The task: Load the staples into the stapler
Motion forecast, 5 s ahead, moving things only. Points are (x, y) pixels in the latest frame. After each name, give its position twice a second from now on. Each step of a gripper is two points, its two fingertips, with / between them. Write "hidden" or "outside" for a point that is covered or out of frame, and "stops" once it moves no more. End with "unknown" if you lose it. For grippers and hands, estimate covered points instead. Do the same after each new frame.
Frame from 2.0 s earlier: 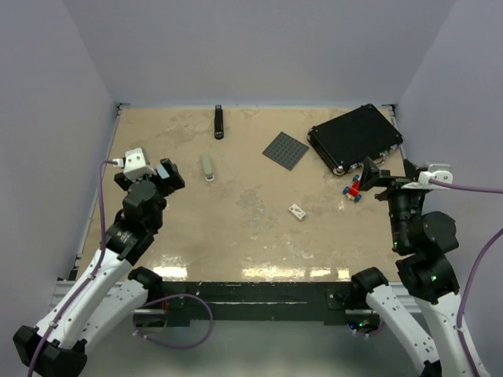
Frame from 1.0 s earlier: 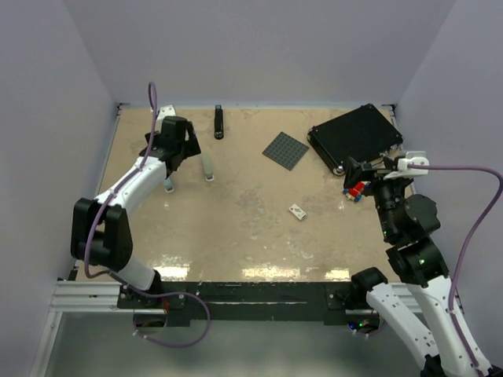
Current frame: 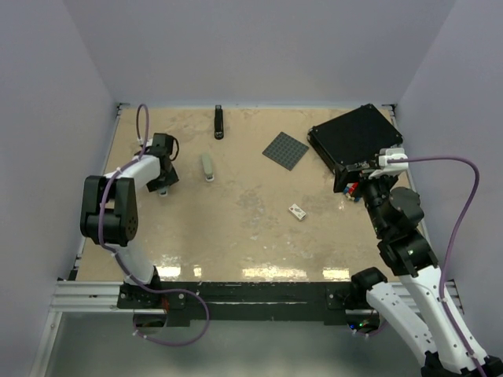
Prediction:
light blue stapler: (163, 184) hidden hidden hidden hidden hidden hidden hidden hidden (174, 182) (174, 182)
white staple box sleeve: (297, 211) (297, 211) (297, 211) (297, 211) (297, 211) (295, 212) (278, 218) (260, 221) (255, 222) stops
robot's left gripper: (155, 189)/(168, 184) (166, 194)/(175, 191) (179, 191)/(186, 188) (179, 200)/(199, 192) (192, 184)/(213, 184) (205, 187)/(224, 189) (207, 188)/(226, 191) (208, 191)/(226, 194) (223, 205)/(238, 206) (239, 209)/(248, 209) (245, 215)/(252, 215)
robot's right gripper: (335, 164)/(368, 160) (330, 165)/(361, 161) (309, 174)/(336, 167) (292, 190)/(316, 184) (291, 204)/(314, 199) (284, 213)/(300, 208) (274, 215)/(280, 212) (248, 224)/(255, 215) (254, 209)/(274, 199) (260, 217)/(273, 219) (263, 225)/(271, 227)

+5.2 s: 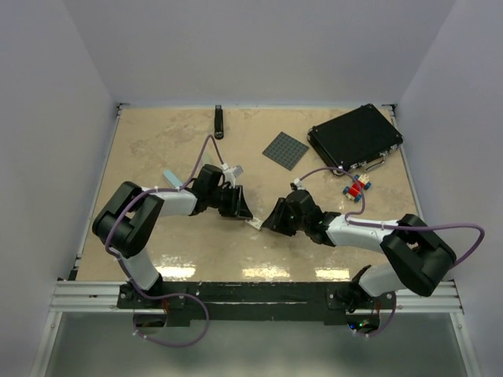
white staple box sleeve: (255, 222) (255, 224) (255, 224) (256, 223) (259, 222) (264, 222) (266, 222) (267, 221) (268, 221) (270, 223) (272, 223)
robot's left gripper: (247, 216)/(253, 216) (250, 218)/(250, 218) (248, 220)/(248, 220) (248, 219)/(248, 219) (249, 216)/(249, 216) (252, 212)/(254, 212) (256, 216)/(262, 216) (259, 219)/(264, 218) (261, 219)/(261, 219) stops
robot's right gripper: (263, 225)/(269, 227) (262, 225)/(267, 227) (264, 226)/(266, 227) (264, 225)/(264, 225) (268, 223)/(268, 223) (275, 223)/(275, 223) (277, 221)/(277, 221) (277, 221)/(277, 221) (278, 221)/(278, 221) (281, 223)/(281, 223) (286, 223)/(286, 223)

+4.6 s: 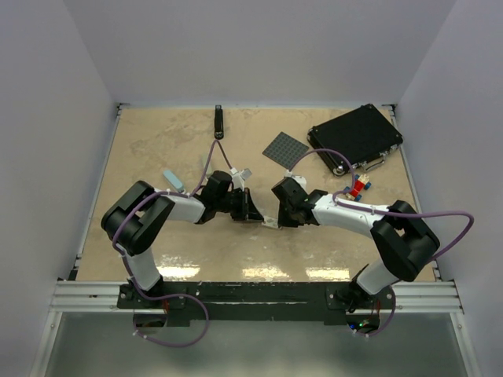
white staple box sleeve: (270, 223) (273, 224) (274, 224) (275, 224) (276, 224) (276, 224) (273, 224) (269, 223) (262, 219) (264, 210) (268, 202)
small tray of grey staples: (273, 224) (275, 224) (277, 225) (277, 225) (278, 225) (278, 225) (279, 225) (281, 224) stops
robot's left gripper: (263, 219)/(263, 219) (263, 219)/(264, 218) (264, 223)/(269, 222) (269, 222)/(271, 222) (270, 222)/(270, 222) (270, 222)/(270, 222) (268, 223)/(268, 223) (264, 221)/(264, 221) (255, 217)/(255, 217) (256, 209)/(256, 209) (271, 204)/(275, 203)
robot's right gripper: (282, 223)/(282, 223) (287, 223)/(287, 223) (286, 223)/(286, 223) (286, 223)/(286, 223) (287, 223)/(287, 223) (288, 223)/(288, 223) (289, 223)/(289, 223) (291, 223)/(291, 223) (293, 222)/(293, 222) (290, 220)/(296, 220) (292, 205)/(304, 204)

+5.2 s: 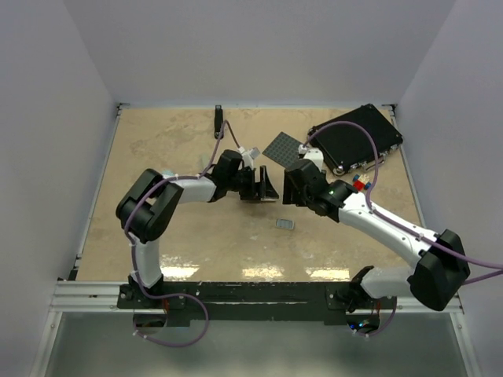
light blue stapler: (174, 182) (174, 182) (174, 182) (179, 186) (204, 209) (218, 214) (219, 214) hidden (215, 215) hidden (232, 207)
white staple box sleeve: (267, 198) (244, 189) (244, 189) (244, 189) (244, 189) (244, 189) (244, 189) hidden (244, 189) stops
robot's left gripper: (263, 197)/(278, 196) (207, 175)/(231, 172) (163, 182)/(187, 173) (174, 189)/(181, 186) (204, 217)/(212, 213) (224, 222)/(245, 212) (222, 189)/(240, 208) (228, 205)/(230, 225) (230, 212)/(230, 219) (234, 197)/(235, 206) (245, 202)/(245, 211)
robot's right gripper: (288, 195)/(308, 194) (280, 189)/(303, 186) (275, 192)/(298, 188) (272, 193)/(294, 188) (264, 201)/(284, 195) (260, 211)/(281, 201) (262, 205)/(283, 190) (265, 209)/(285, 191) (265, 209)/(284, 190) (255, 221)/(267, 197) (243, 220)/(250, 197)

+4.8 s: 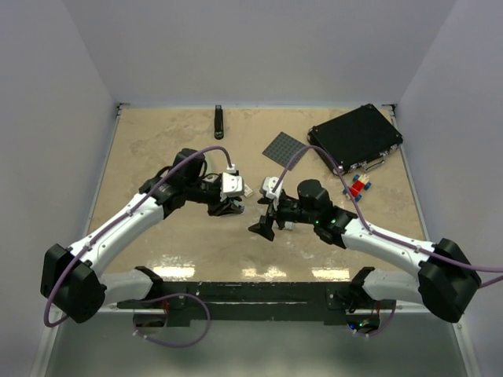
light blue stapler: (229, 207) (234, 208) (233, 204) (231, 202) (231, 193) (231, 190) (232, 194) (230, 200) (234, 205) (234, 206) (229, 205)
robot's left gripper: (241, 201)/(242, 210) (247, 203)/(246, 212) (239, 193)/(239, 202) (231, 186)/(232, 195) (211, 163)/(215, 169) (179, 147)/(179, 147) (197, 148)/(216, 155) (219, 177)/(228, 201) (234, 191)/(233, 211) (240, 205)/(238, 213) (236, 205)/(236, 210)
robot's right gripper: (249, 228)/(257, 202) (241, 217)/(246, 198) (241, 210)/(242, 203) (243, 210)/(245, 202) (250, 207)/(253, 200) (255, 205)/(258, 199) (253, 203)/(256, 196) (249, 208)/(252, 201) (249, 211)/(251, 204) (249, 212)/(251, 204) (251, 216)/(259, 197)

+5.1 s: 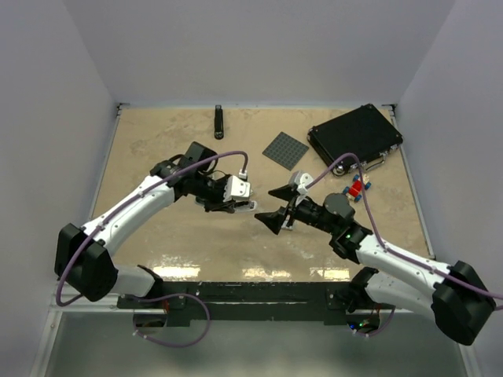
light blue stapler: (228, 205) (233, 223) (234, 229) stops
robot's left gripper: (235, 205)/(235, 210) (236, 221)/(235, 226) (237, 230)/(235, 235) (238, 227)/(234, 237) (249, 205)/(245, 227) (207, 164)/(232, 176) (161, 171)/(190, 167) (157, 168)/(186, 164) (160, 168)/(188, 165) stops
robot's right gripper: (255, 214)/(268, 192) (293, 191)/(317, 189) (303, 196)/(328, 200) (304, 196)/(329, 200) (304, 197)/(329, 201) (286, 199)/(312, 199) (283, 214)/(298, 213) (287, 218)/(293, 218) (285, 221)/(291, 221) stops

